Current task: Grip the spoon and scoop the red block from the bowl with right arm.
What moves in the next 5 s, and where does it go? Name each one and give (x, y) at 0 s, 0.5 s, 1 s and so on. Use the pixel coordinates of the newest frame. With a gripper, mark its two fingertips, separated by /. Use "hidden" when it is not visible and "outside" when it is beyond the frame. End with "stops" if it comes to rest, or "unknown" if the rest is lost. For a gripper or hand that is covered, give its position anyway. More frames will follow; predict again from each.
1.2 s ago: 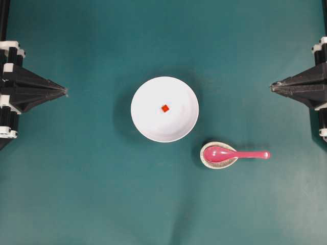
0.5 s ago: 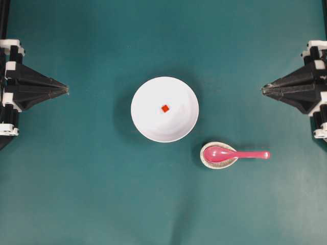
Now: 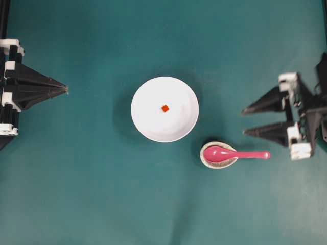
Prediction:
pink spoon: (235, 154) (235, 154) (235, 154) (235, 154) (235, 154) (235, 154) (231, 153) (215, 144) (195, 119) (187, 102) (191, 106)
robot's right gripper: (250, 141)/(245, 108) (257, 164)/(253, 134) (258, 164)/(256, 136) (257, 170)/(254, 142) (255, 169)/(253, 146) (255, 167)/(253, 145) (253, 167)/(251, 149) (239, 161)/(237, 143) (215, 118)/(217, 102) (202, 103)/(208, 89) (202, 114)/(206, 98)

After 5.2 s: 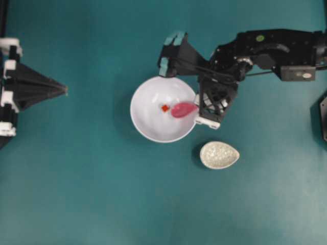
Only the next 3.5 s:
pink spoon: (193, 108) (183, 111) (173, 114) (165, 113) (171, 108) (182, 98) (186, 91) (187, 89)
small red block: (165, 108) (157, 113) (149, 118) (142, 116) (149, 107) (162, 95) (168, 89) (169, 87)
robot's right gripper: (198, 115)/(203, 99) (182, 112)/(186, 96) (182, 126)/(185, 109) (170, 123)/(173, 106) (177, 120)/(182, 103) (200, 109)/(203, 92) (211, 103)/(214, 84) (211, 102)/(213, 83)

